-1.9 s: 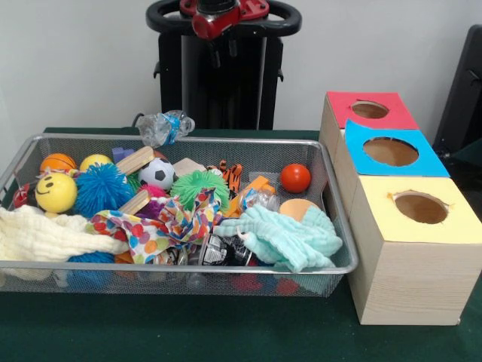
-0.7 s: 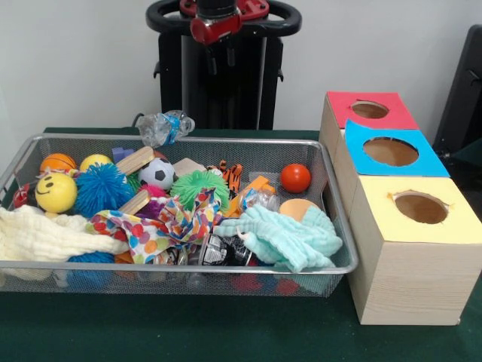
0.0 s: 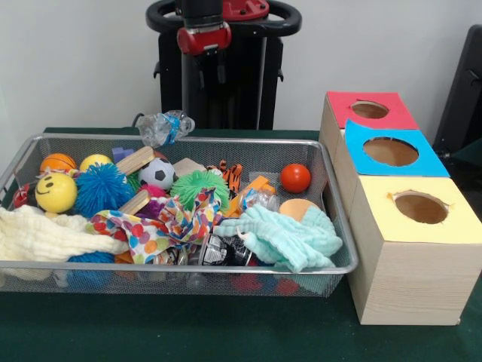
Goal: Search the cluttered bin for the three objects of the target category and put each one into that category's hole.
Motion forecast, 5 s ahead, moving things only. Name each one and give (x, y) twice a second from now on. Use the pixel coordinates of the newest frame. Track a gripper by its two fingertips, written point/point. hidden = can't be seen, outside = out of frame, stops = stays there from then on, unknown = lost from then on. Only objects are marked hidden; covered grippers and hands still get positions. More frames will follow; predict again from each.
gripper: (218, 81)/(203, 85) (193, 92)/(176, 93) (180, 93)/(164, 94) (191, 87)/(176, 92) (216, 81)/(201, 87) (237, 84)/(222, 92) (246, 86)/(231, 94) (251, 84)/(236, 92) (256, 84)/(241, 92) (257, 87)/(242, 96) (258, 105)/(242, 113)

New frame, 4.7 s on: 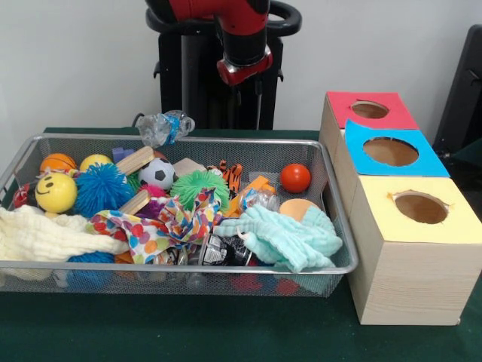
gripper: (256, 94)/(241, 103) (259, 108)/(244, 117) (262, 111)/(246, 120) (262, 114)/(246, 123) (264, 121)/(248, 130) (270, 125)/(254, 135) (270, 132)/(254, 142) (272, 132)/(256, 142) (272, 132)/(256, 141) (275, 116)/(257, 125) (272, 75)/(251, 82)

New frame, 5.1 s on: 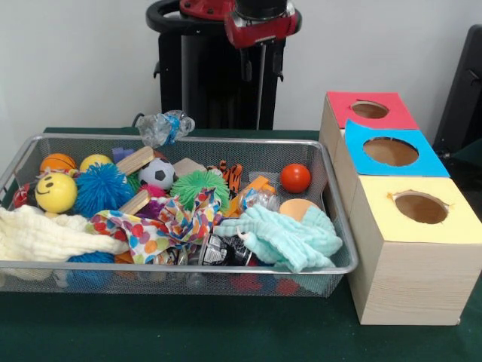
gripper: (272, 71)/(250, 77) (270, 59)/(247, 64) (261, 45)/(239, 50) (270, 47)/(248, 52) (291, 56)/(269, 62) (309, 74)/(286, 81) (314, 94)/(291, 102) (325, 111)/(302, 120) (310, 129)/(287, 139) (294, 138)/(270, 148) (319, 145)/(295, 154)

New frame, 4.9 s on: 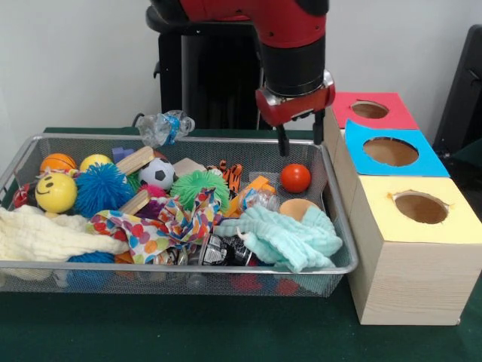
orange striped toy tiger: (226, 176) (226, 176) (226, 176) (226, 176) (225, 176) (223, 176) (221, 176) (221, 176) (221, 174) (219, 170) (216, 169)
gripper: (313, 144)/(290, 154) (327, 144)/(304, 154) (300, 148)/(276, 158) (286, 155)/(262, 164) (270, 170)/(248, 179) (263, 178)/(243, 187) (263, 178)/(243, 187) (263, 178)/(243, 187) (263, 174)/(243, 183) (259, 162)/(239, 171) (255, 161)/(235, 170)

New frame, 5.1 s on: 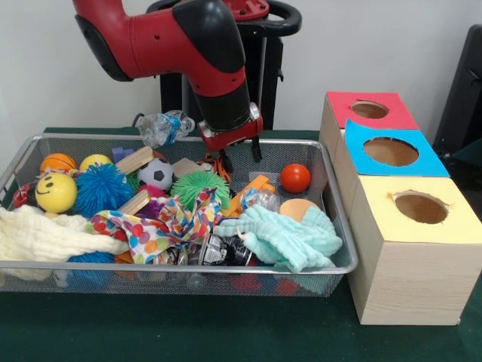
gripper: (254, 161)/(234, 170) (254, 158)/(234, 167) (264, 144)/(243, 152) (268, 135)/(249, 144) (264, 138)/(244, 147) (264, 138)/(244, 147) (264, 138)/(244, 147) (260, 124)/(240, 133) (270, 99)/(249, 106) (268, 88)/(247, 95) (271, 85)/(251, 92)

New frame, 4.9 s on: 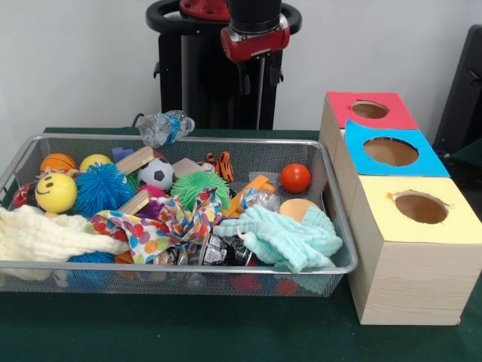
gripper: (270, 84)/(249, 91) (278, 88)/(259, 96) (282, 90)/(263, 98) (283, 92)/(264, 100) (284, 105)/(264, 113) (283, 114)/(263, 123) (283, 117)/(263, 126) (275, 131)/(254, 140) (263, 142)/(241, 151) (260, 144)/(238, 153) (259, 145)/(238, 154)

